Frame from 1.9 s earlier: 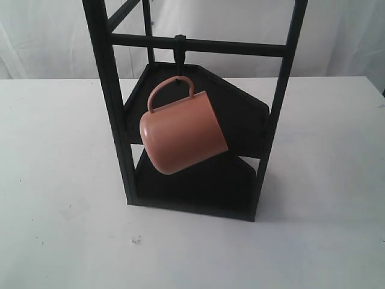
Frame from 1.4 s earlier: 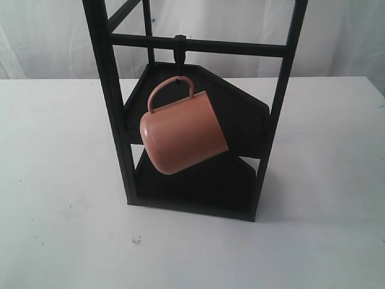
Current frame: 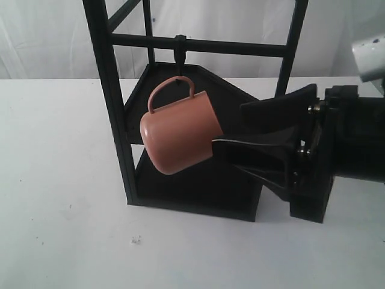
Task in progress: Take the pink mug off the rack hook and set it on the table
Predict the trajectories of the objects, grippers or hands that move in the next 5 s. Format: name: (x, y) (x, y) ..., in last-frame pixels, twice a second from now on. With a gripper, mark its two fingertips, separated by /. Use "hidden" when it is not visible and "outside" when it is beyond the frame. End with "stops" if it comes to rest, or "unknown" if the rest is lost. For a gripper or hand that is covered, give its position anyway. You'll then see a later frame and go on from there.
pink mug: (182, 129) (179, 130) (174, 130) (167, 129) (166, 128) (165, 127) (162, 125) (168, 110) (169, 129) (168, 156) (164, 199)
robot's right gripper: (215, 148)/(239, 115) (201, 159)/(223, 130) (176, 193)/(194, 159) (167, 188)/(186, 156) (169, 179)/(181, 158) (174, 166)/(177, 161) (169, 158)/(171, 155) (178, 141)/(180, 138) (149, 229)/(149, 222) (203, 257)/(203, 250) (184, 247)/(185, 241)

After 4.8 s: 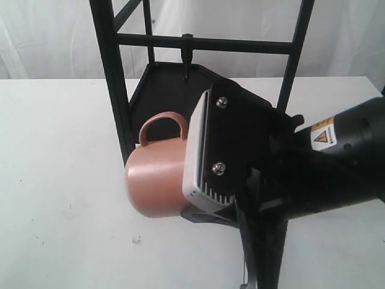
pink mug: (168, 172) (170, 237) (217, 242) (225, 236) (233, 229) (208, 221) (185, 228) (175, 239) (179, 231) (180, 225) (176, 222)
robot's right gripper: (188, 216)/(188, 210) (197, 285)/(197, 278) (210, 271)/(213, 267) (208, 288)/(211, 284) (234, 251)/(236, 247) (214, 247)/(215, 242) (164, 249)/(166, 245) (154, 260)/(156, 257) (159, 262)/(161, 258) (167, 252)/(169, 248) (149, 238)/(152, 235)

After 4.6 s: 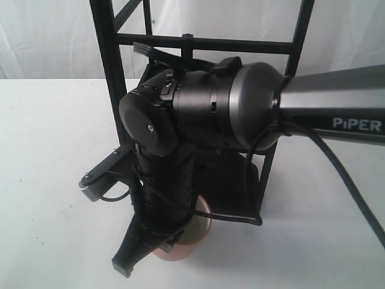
pink mug: (180, 225) (175, 221) (174, 226) (168, 234) (164, 236) stops
robot's right gripper: (163, 249)/(166, 246) (150, 239)/(152, 235) (158, 258)/(161, 255) (150, 263)/(157, 253) (147, 266)/(159, 250) (140, 269)/(160, 242) (135, 229)/(159, 201) (230, 232)/(234, 222) (381, 225)/(381, 225) outside outside

